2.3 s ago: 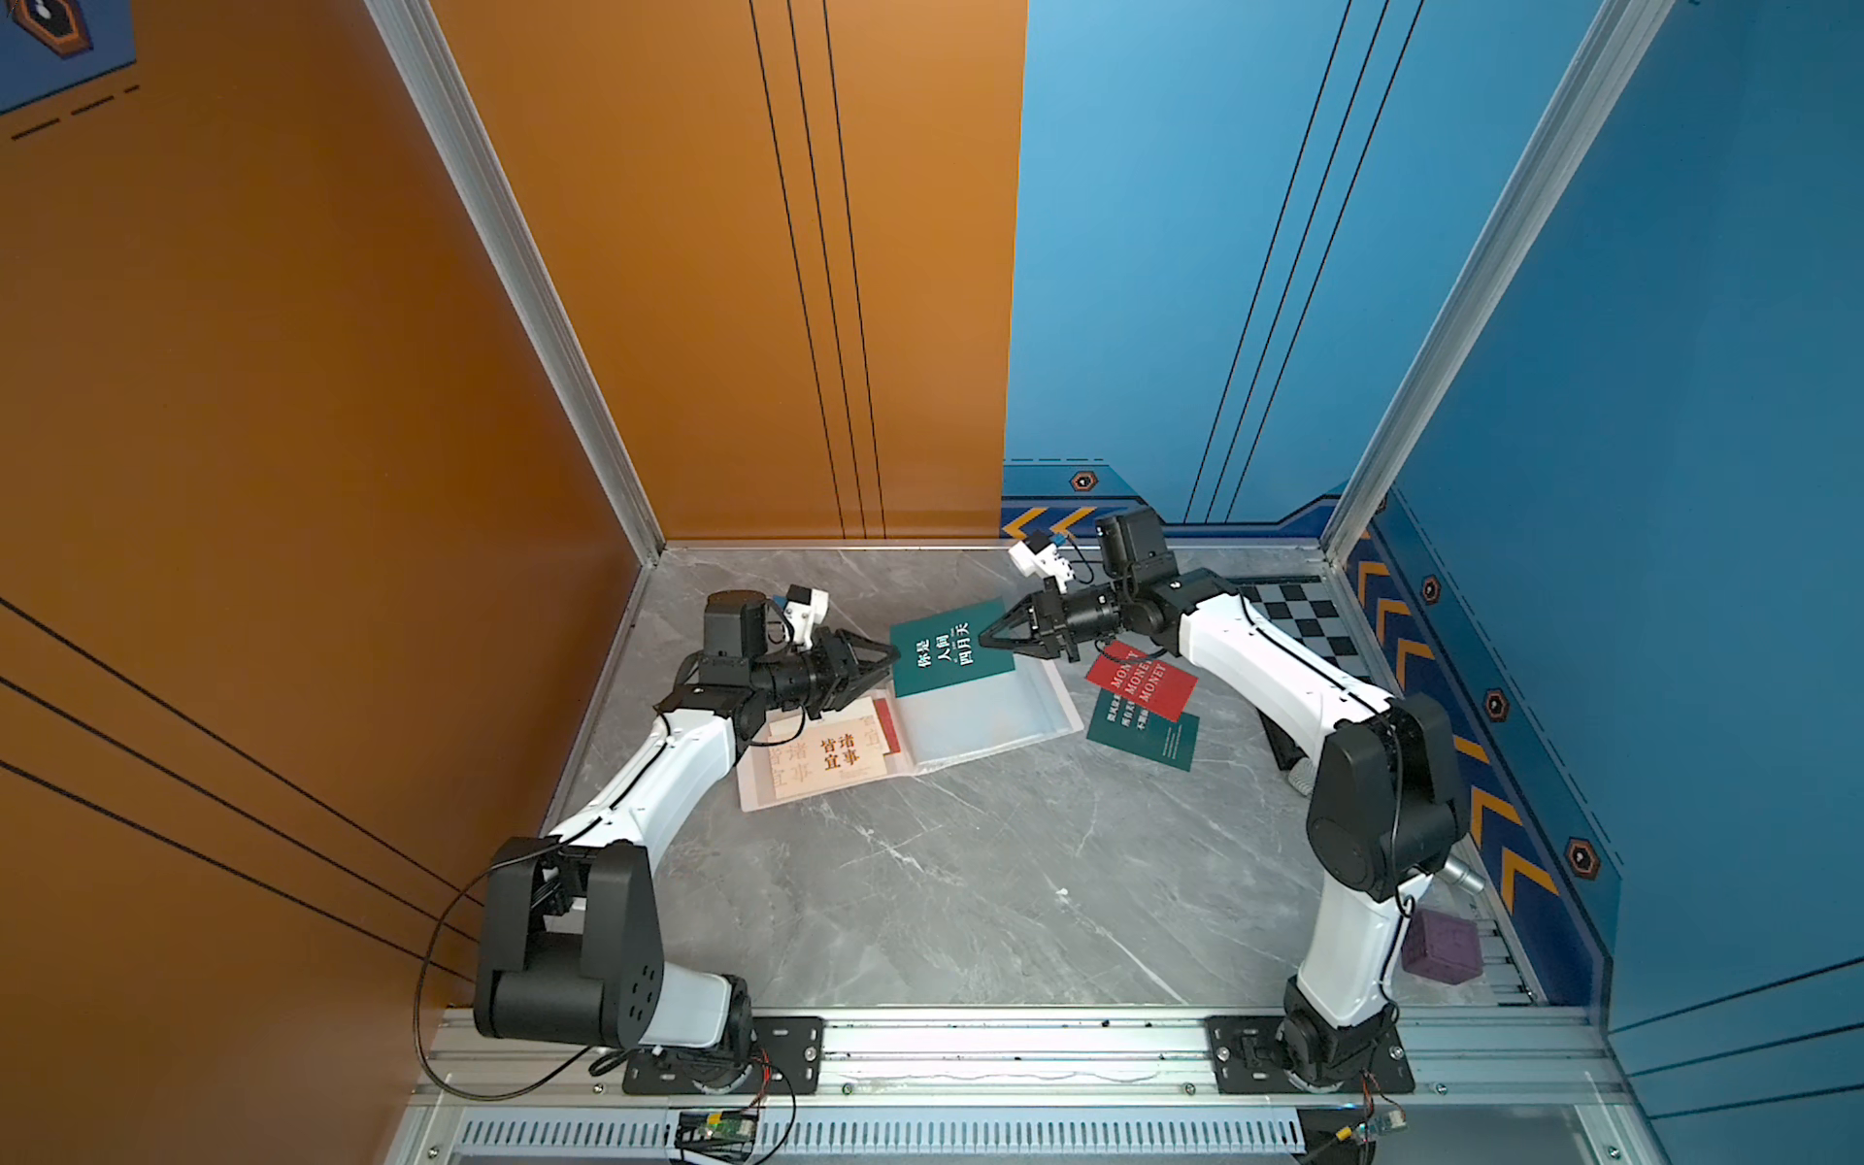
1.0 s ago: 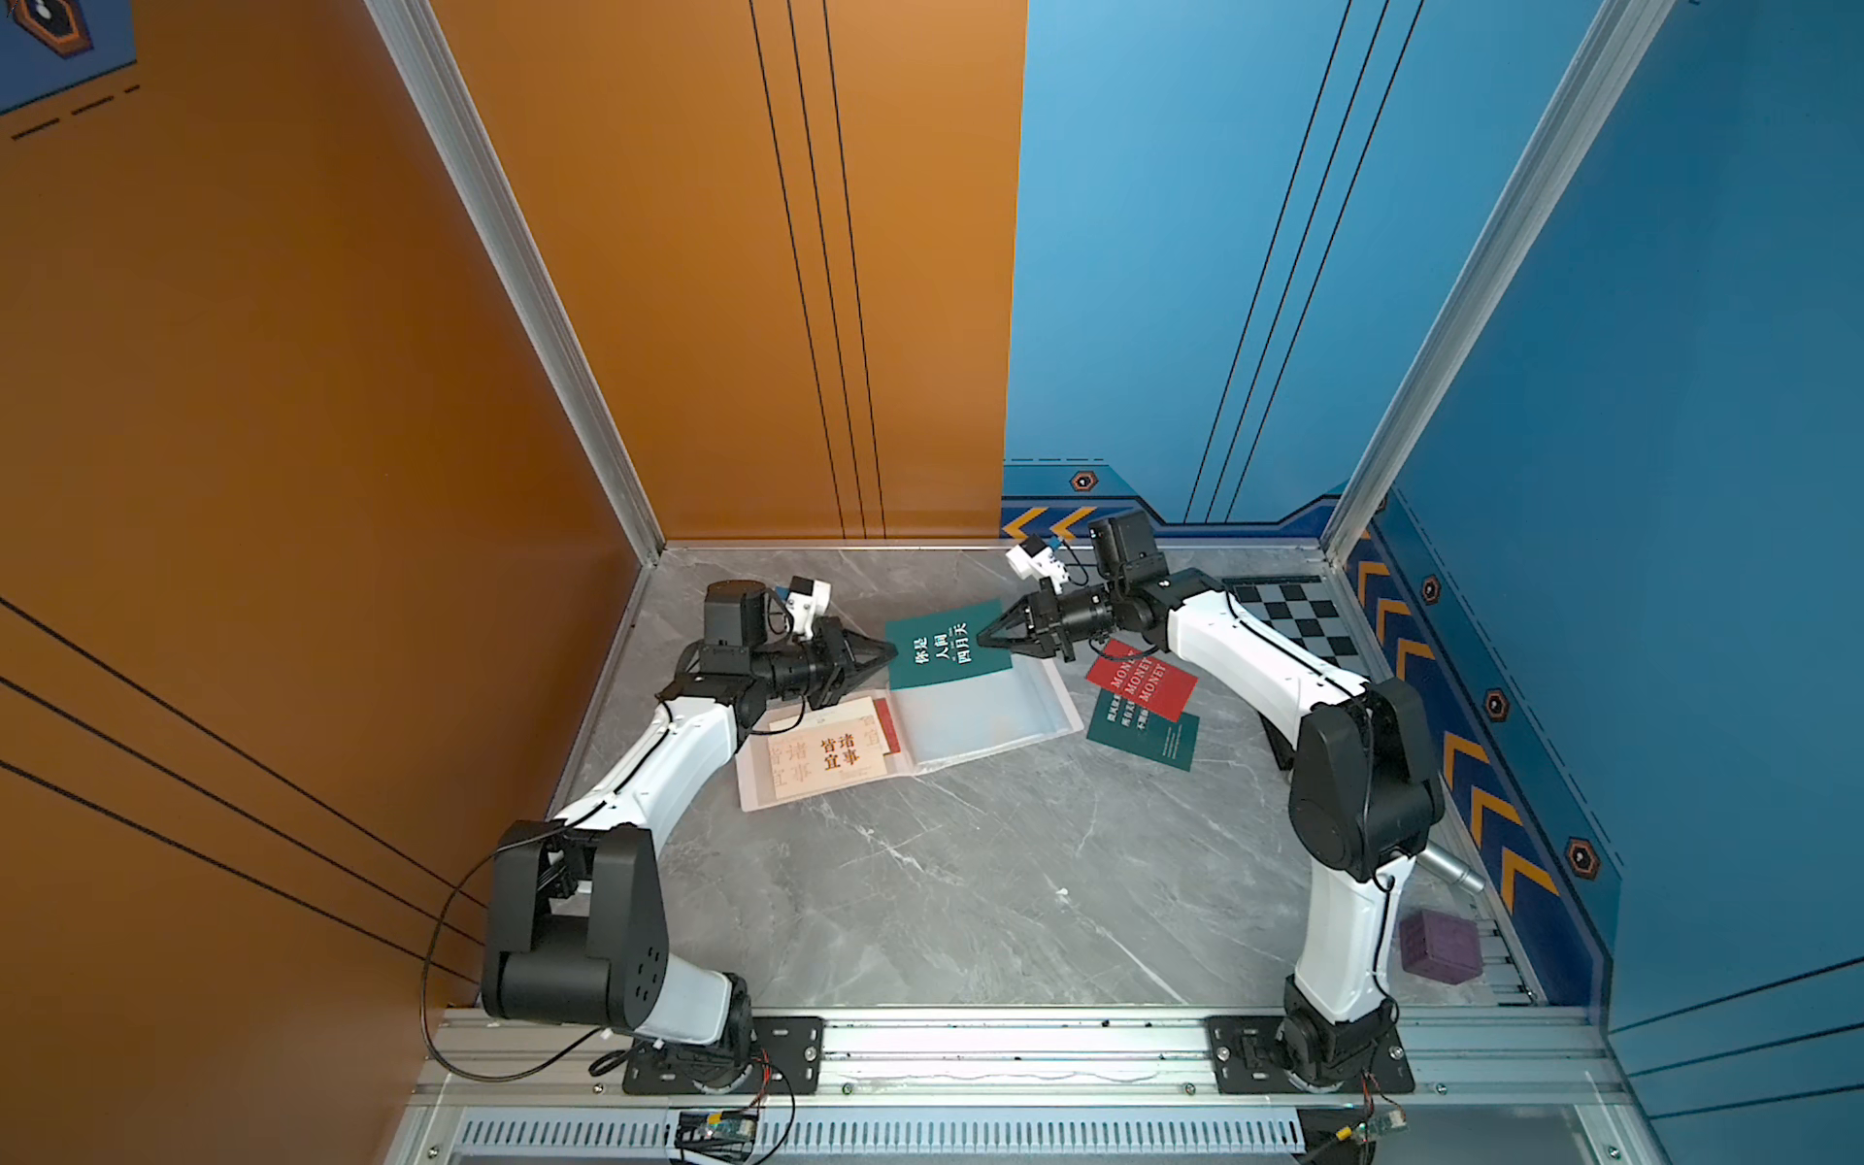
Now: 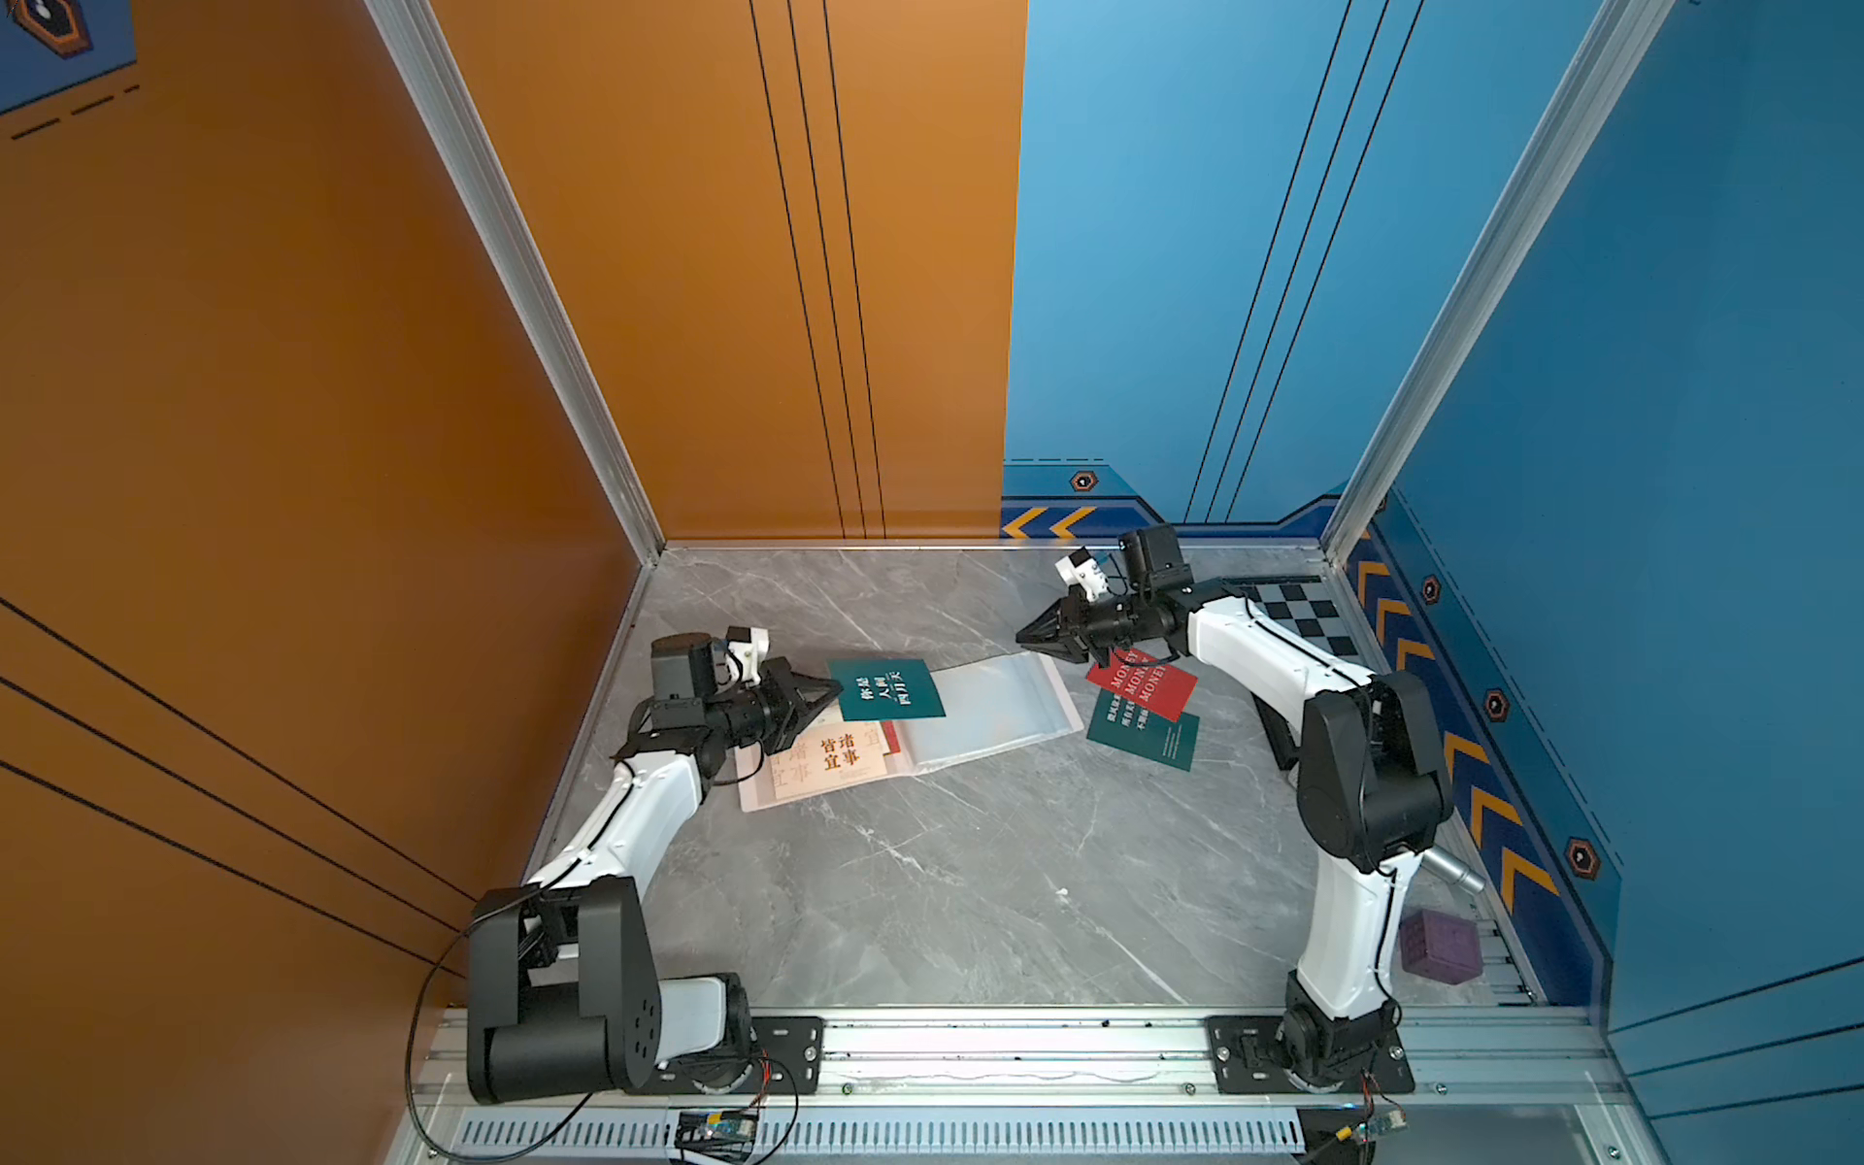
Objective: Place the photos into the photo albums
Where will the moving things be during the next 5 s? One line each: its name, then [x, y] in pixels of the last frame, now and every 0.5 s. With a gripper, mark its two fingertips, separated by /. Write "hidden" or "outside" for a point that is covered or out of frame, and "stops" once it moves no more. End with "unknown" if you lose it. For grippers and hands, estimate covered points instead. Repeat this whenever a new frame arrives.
green photo card with large white text: [888, 687] [863, 714] [847, 721] [847, 732] [850, 728] [854, 727] [858, 726] [868, 730] [883, 737] [905, 735] [932, 728]
robot's left gripper: [841, 687]/[841, 687] [819, 716]/[819, 716] [806, 725]/[806, 725] [810, 734]/[810, 734] [815, 728]/[815, 728] [815, 714]/[815, 714] [816, 723]/[816, 723] [814, 727]/[814, 727] [834, 743]/[834, 743] [856, 740]/[859, 736] [881, 736]/[888, 727]
robot's right gripper: [1017, 638]/[1021, 643] [1030, 679]/[1035, 683] stops

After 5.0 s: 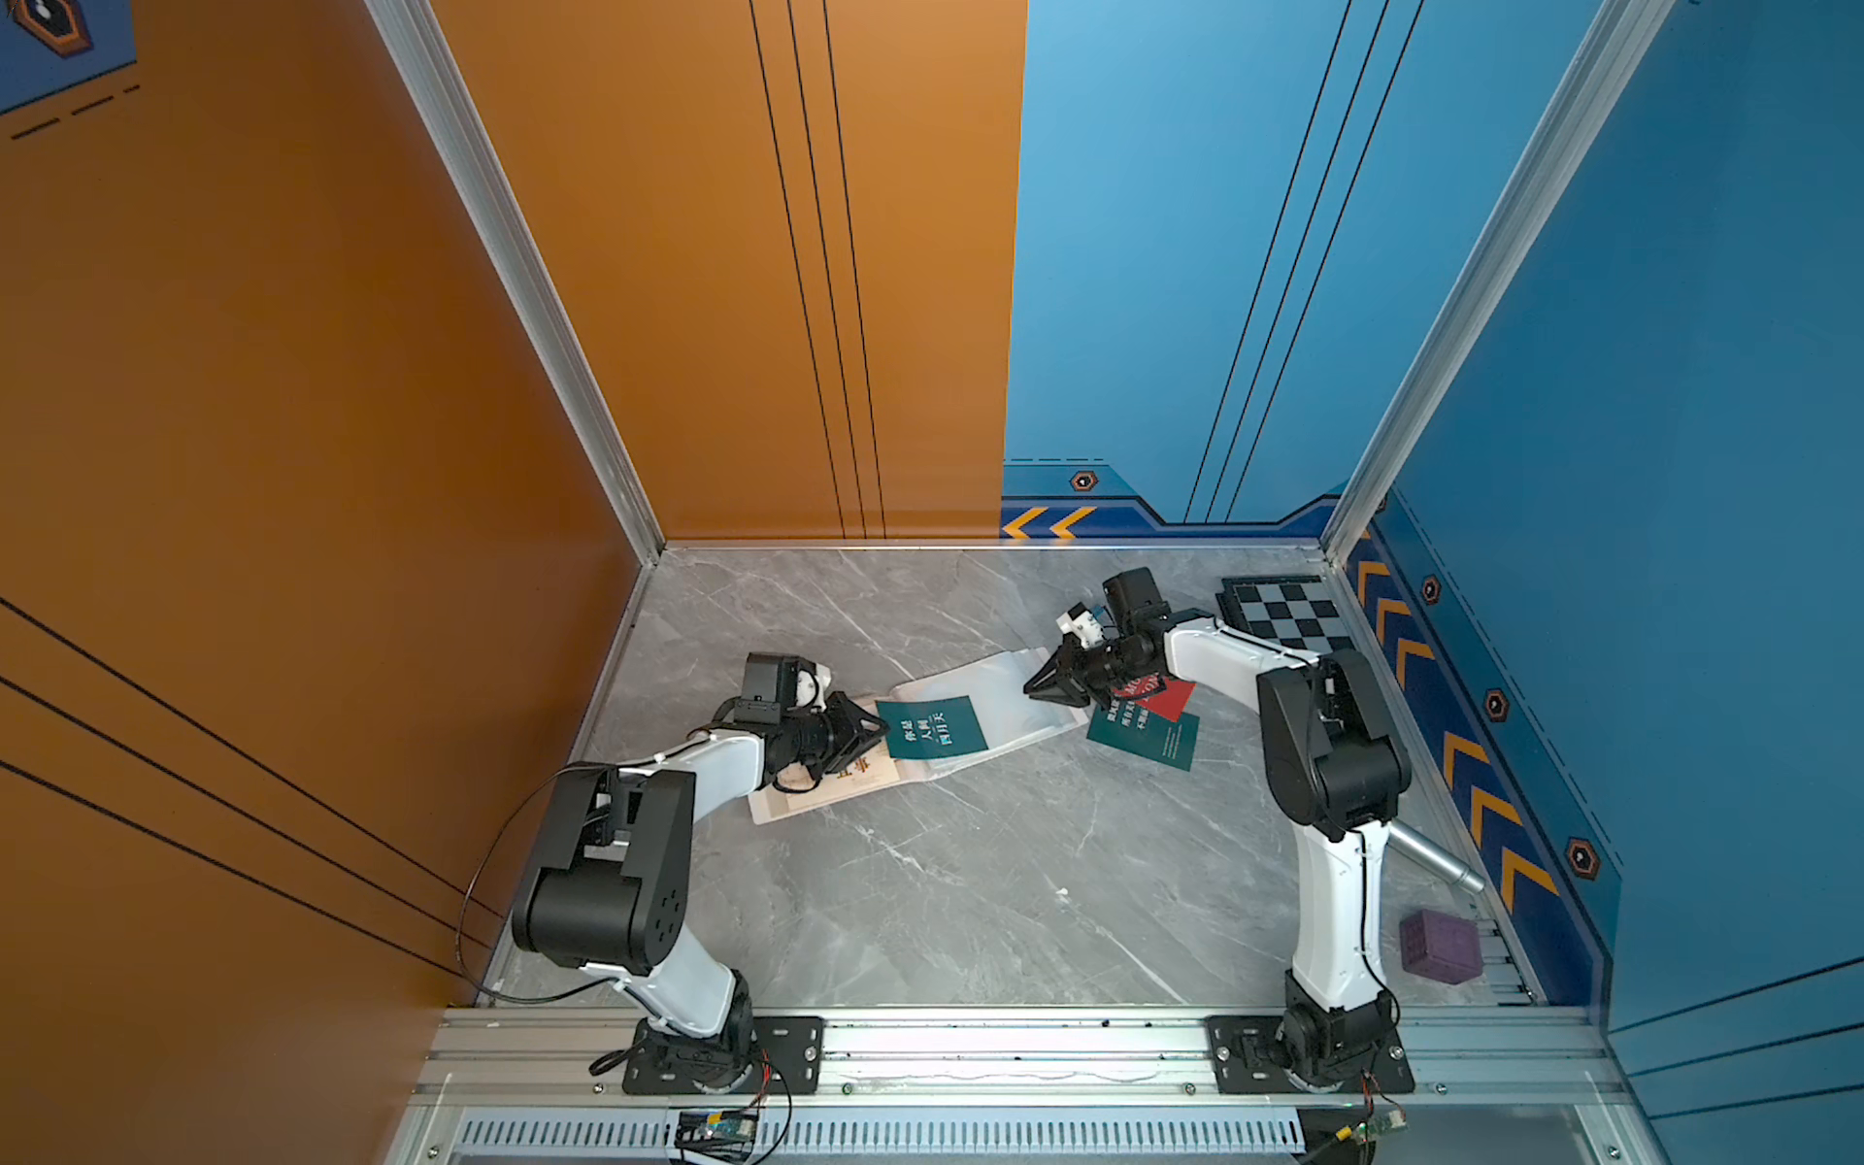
green photo card with large white text: [932, 728] [948, 727] [964, 726] [971, 728] [972, 730] [971, 727] [969, 725] [973, 722] [987, 715] stops
robot's left gripper: [881, 736]/[888, 727] [897, 738]/[912, 722] [906, 742]/[926, 723] [910, 746]/[932, 727] [914, 737]/[932, 722] [923, 734]/[937, 725] [916, 724]/[929, 716] [915, 748]/[922, 744] [944, 738]/[944, 738] [952, 737]/[961, 733] [930, 704]/[942, 698]
robot's right gripper: [1025, 690]/[1030, 694] [1025, 690]/[1030, 694] [1026, 693]/[1031, 697] [971, 719]/[976, 722] [977, 734]/[982, 736] [1001, 701]/[1007, 704] [1075, 665]/[1080, 669] [1082, 663]/[1087, 666] [1084, 665]/[1090, 668] [1078, 666]/[1083, 669] [1059, 658]/[1065, 661]

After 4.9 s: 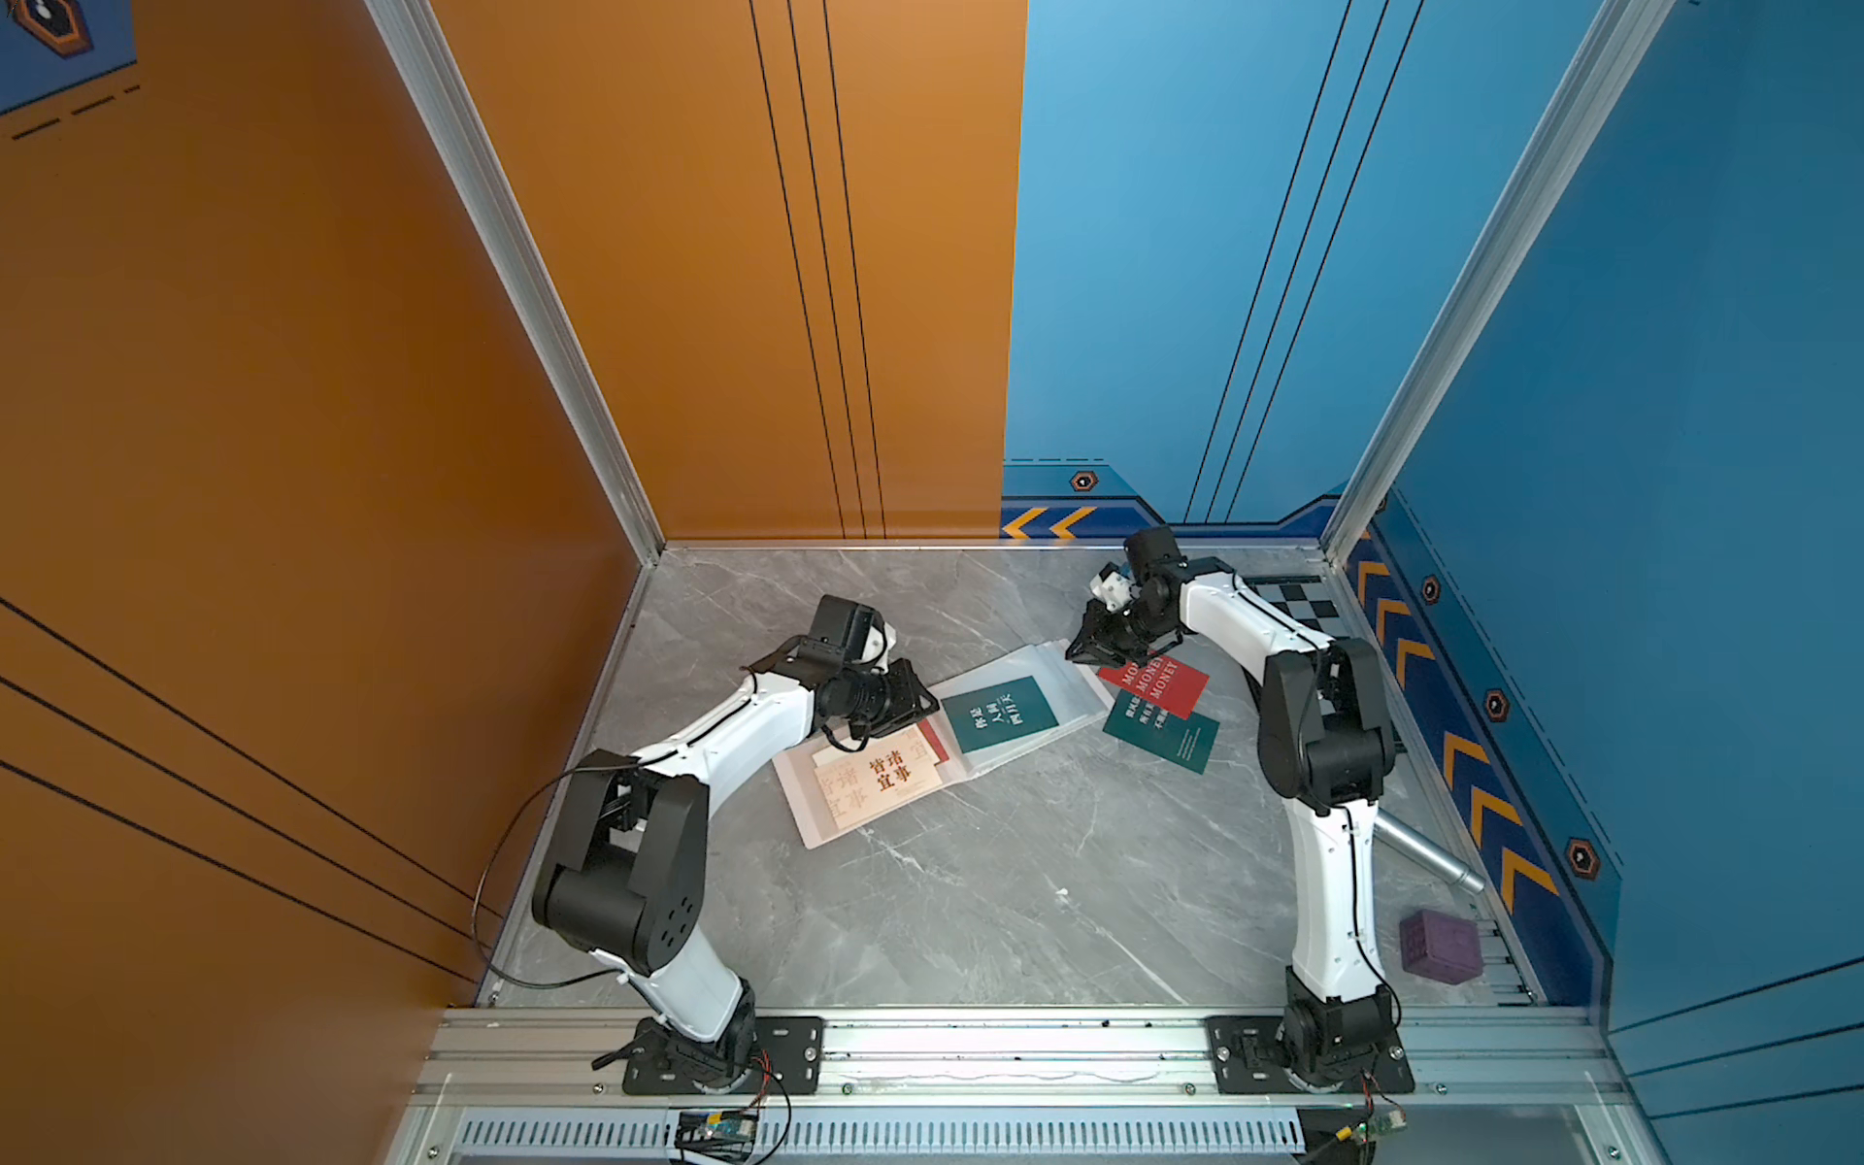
green photo card with large white text: [999, 711] [999, 711] [1002, 714] [1002, 714] [1001, 712] [993, 710] [979, 708] [964, 705] [944, 710] [923, 731] [893, 754]
robot's left gripper: [926, 713]/[939, 707] [969, 716]/[977, 713] [963, 738]/[966, 737] [962, 741]/[962, 741] [962, 741]/[962, 741] [961, 740]/[961, 740] [953, 743]/[953, 743] [928, 737]/[928, 737] [884, 736]/[884, 736] [826, 732]/[826, 732] [791, 722]/[791, 722]
robot's right gripper: [1066, 655]/[1072, 659] [1049, 666]/[1055, 669] [1052, 690]/[1060, 693] [1060, 680]/[1074, 687] [1046, 684]/[1060, 692] [1021, 686]/[1034, 694] [998, 667]/[1009, 676] [973, 679]/[986, 689] [931, 680]/[946, 690] [892, 720]/[909, 728] [858, 747]/[883, 756]

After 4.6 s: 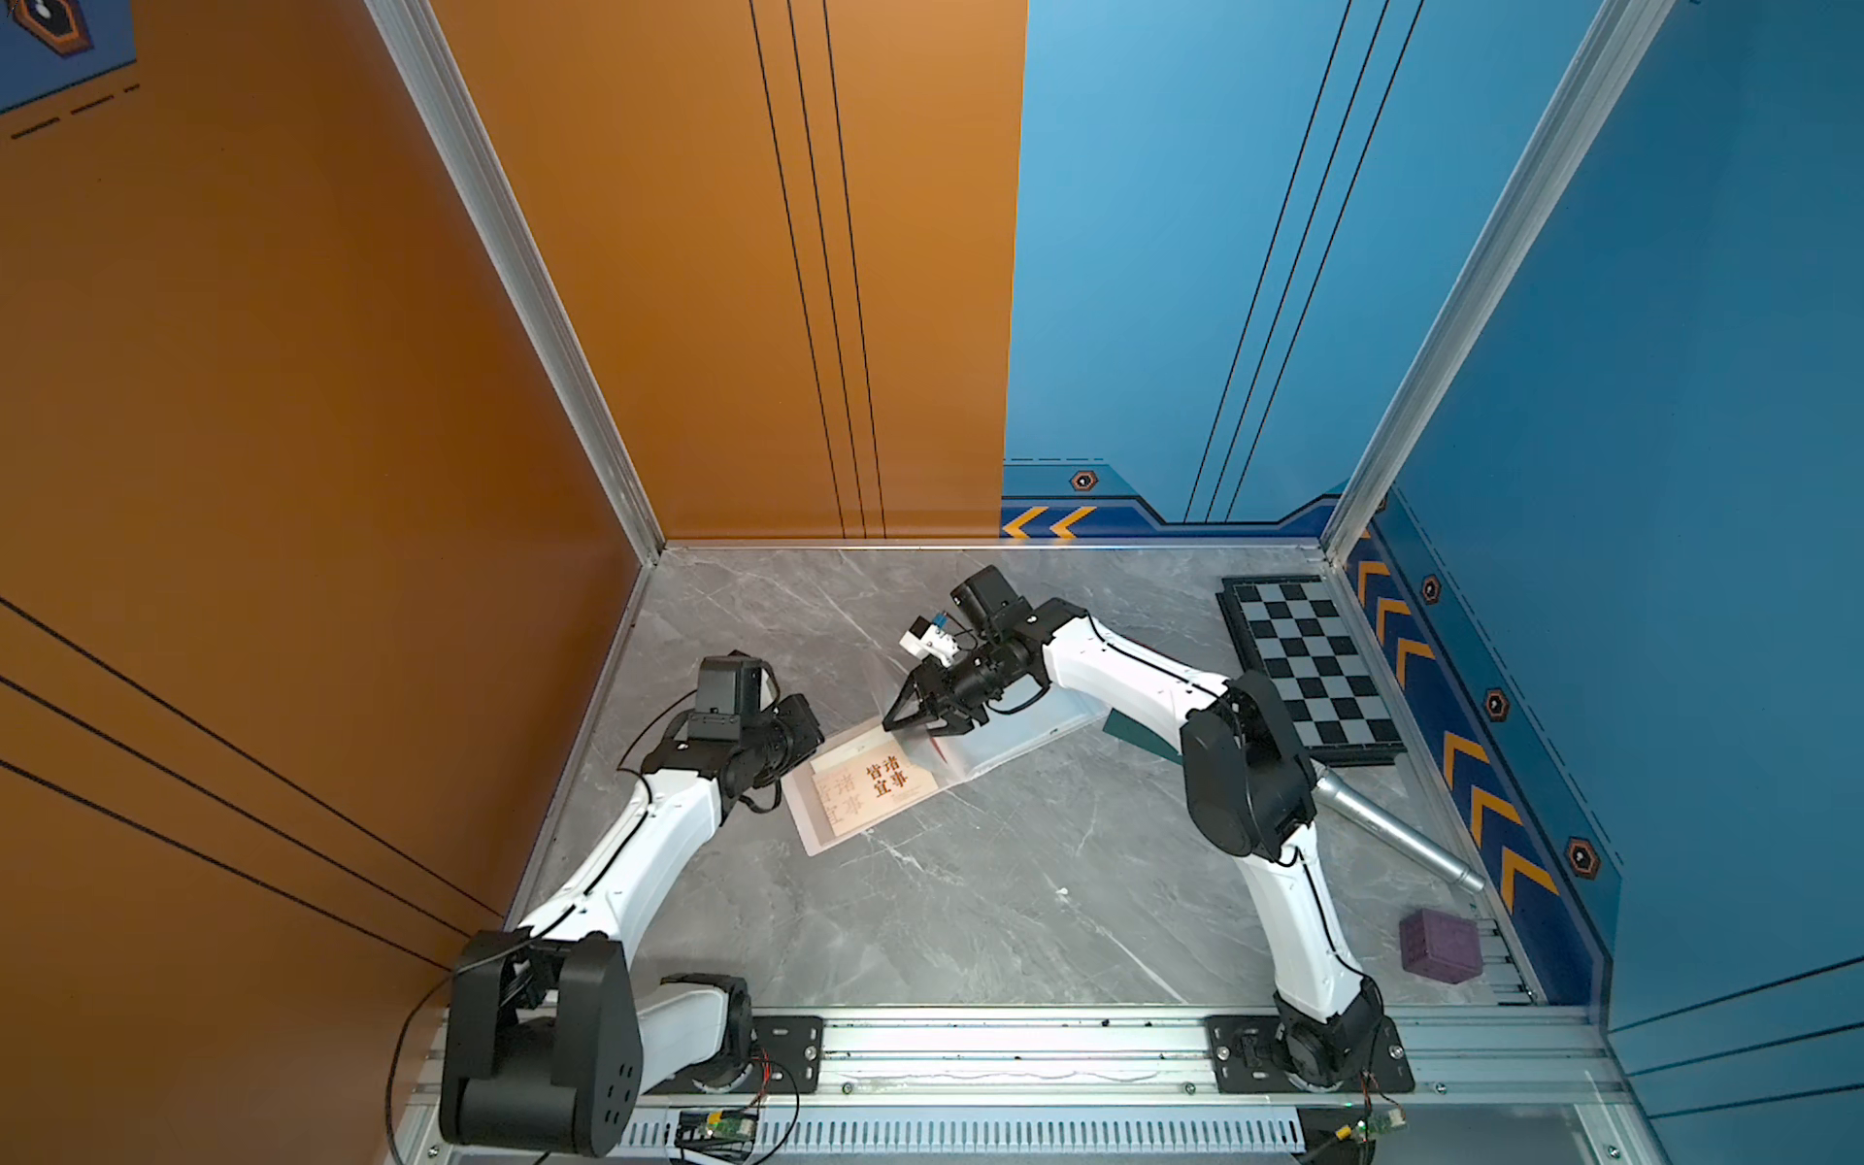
green photo card with large white text: [920, 734] [888, 757] [885, 766] [885, 766] [885, 766] [882, 764] [869, 751] [859, 737] stops
green photo card with small white text: [1159, 731] [1159, 731] [1159, 731] [1159, 731] [1159, 731] [1153, 737] [1121, 767] [1084, 786] stops
robot's left gripper: [817, 730]/[817, 730] [791, 723]/[791, 723] [813, 731]/[813, 731] [948, 736]/[948, 736] [1028, 753]/[1028, 753] [1020, 754]/[1020, 754] [978, 752]/[978, 752] [971, 752]/[971, 752] [1010, 744]/[1010, 744] [974, 749]/[974, 749] [973, 746]/[973, 746]
robot's right gripper: [886, 727]/[904, 736] [857, 745]/[882, 755] [909, 703]/[933, 716] [1110, 667]/[1135, 689] [1187, 681]/[1215, 705] [1144, 686]/[1172, 707] [1104, 723]/[1134, 740] [1076, 729]/[1107, 744] [1056, 746]/[1089, 758] [1026, 720]/[1058, 731] [1038, 763]/[1071, 772]

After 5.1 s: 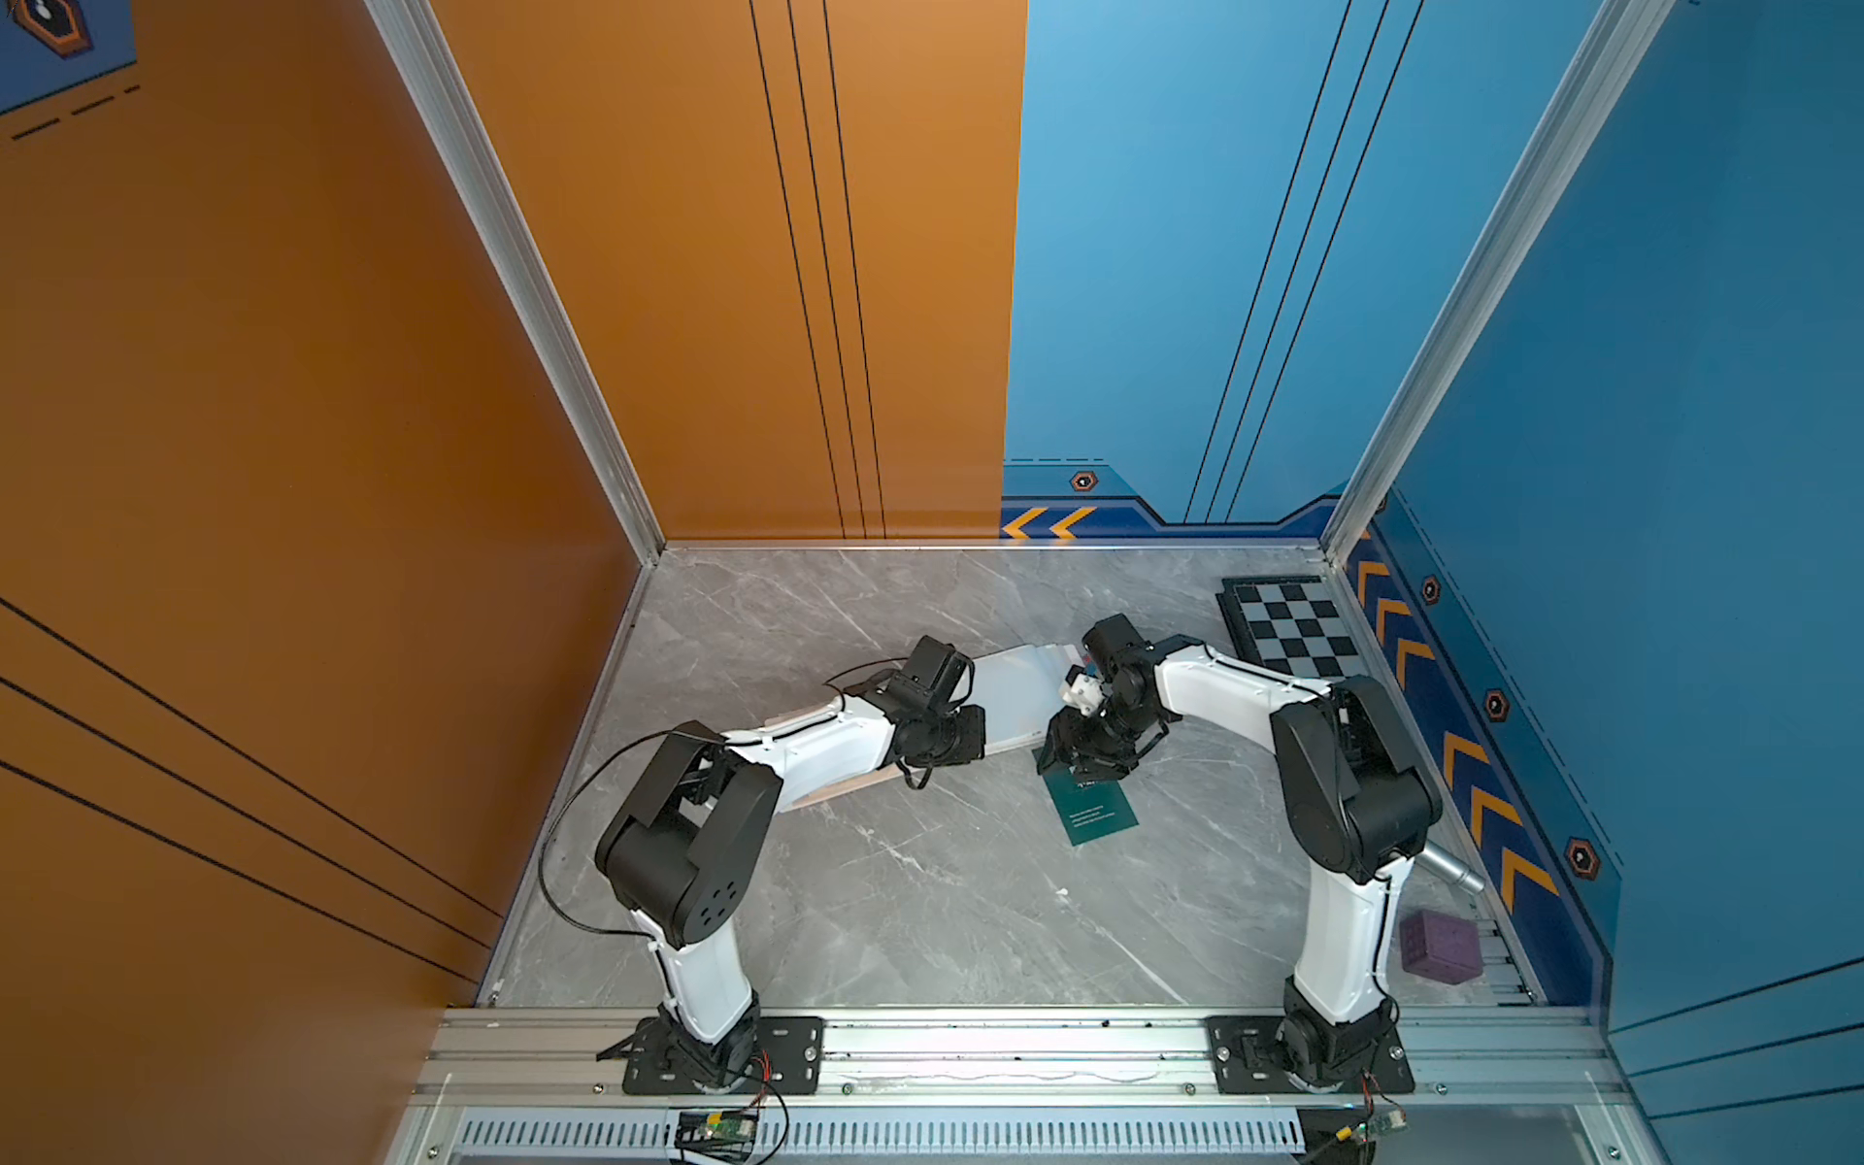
robot's left gripper: [978, 746]/[978, 746] [1047, 727]/[1048, 727] [1059, 745]/[1059, 745] [1053, 737]/[1054, 737] [1050, 740]/[1051, 741] [1018, 793]/[1019, 793] [1003, 815]/[1011, 816] [981, 801]/[997, 801] [1002, 803]/[1016, 801] stops
robot's right gripper: [1039, 772]/[1072, 780] [1066, 821]/[1102, 834] [1094, 828]/[1127, 849] [1093, 830]/[1126, 852] [1087, 824]/[1119, 845] [1085, 779]/[1114, 802] [1096, 771]/[1126, 792] [1085, 781]/[1116, 799] [1077, 777]/[1105, 798] [1078, 753]/[1105, 774] [1066, 738]/[1083, 756]

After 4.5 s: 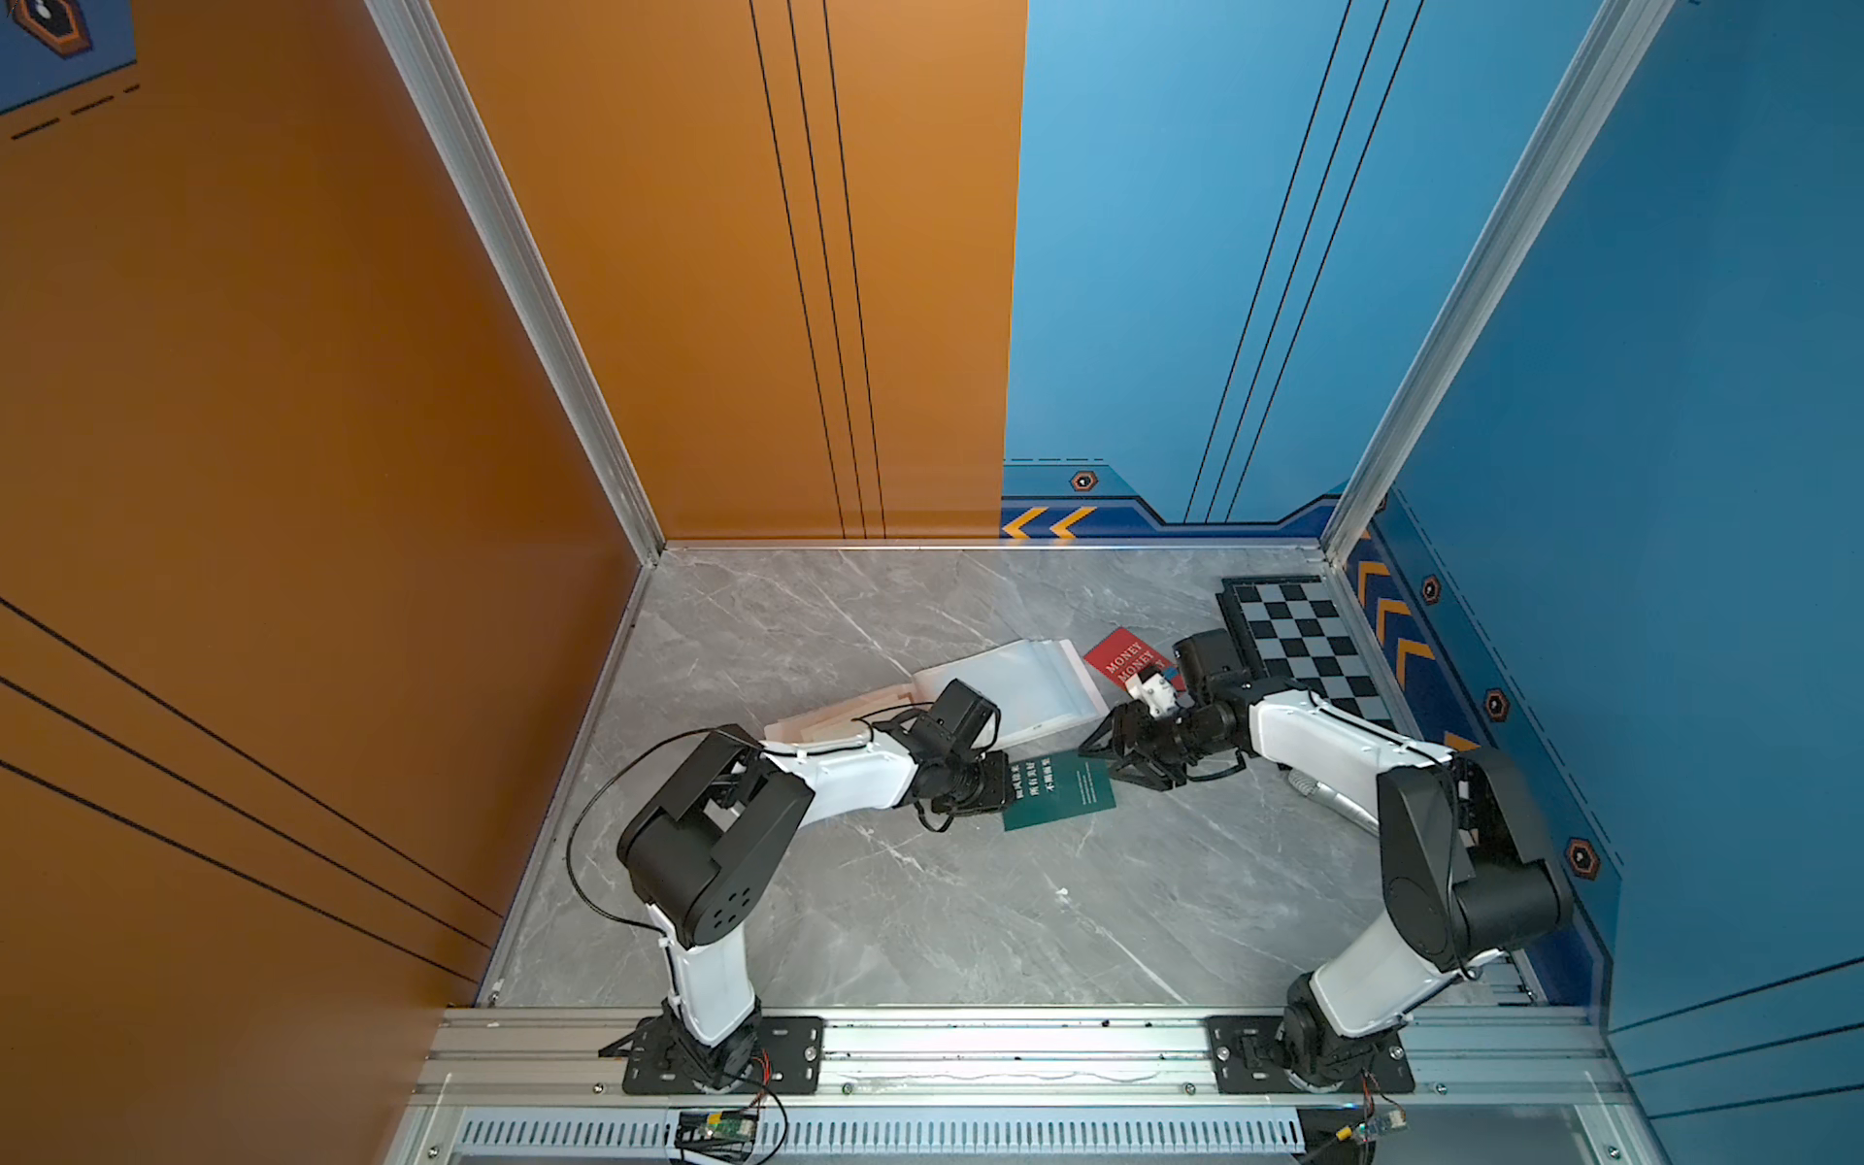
green photo card with small white text: [1054, 786] [1054, 770] [1054, 753] [1054, 737] [1032, 694] [993, 670] [976, 684] [966, 695] [958, 702] [949, 707] [938, 711]
robot's left gripper: [1003, 802]/[1017, 800] [1010, 799]/[1024, 797] [1009, 799]/[1023, 797] [979, 782]/[994, 782] [904, 747]/[919, 744] [814, 757]/[829, 748] [809, 772]/[825, 762] stops
robot's right gripper: [1078, 753]/[1105, 774] [1066, 738]/[1083, 756] [1086, 755]/[1086, 755] [1086, 721]/[1087, 721] [1070, 666]/[1070, 666] [1023, 651]/[1023, 651] [1006, 667]/[1006, 667] [997, 676]/[997, 676] [988, 681]/[988, 681] [978, 687]/[978, 687] [967, 690]/[967, 691]

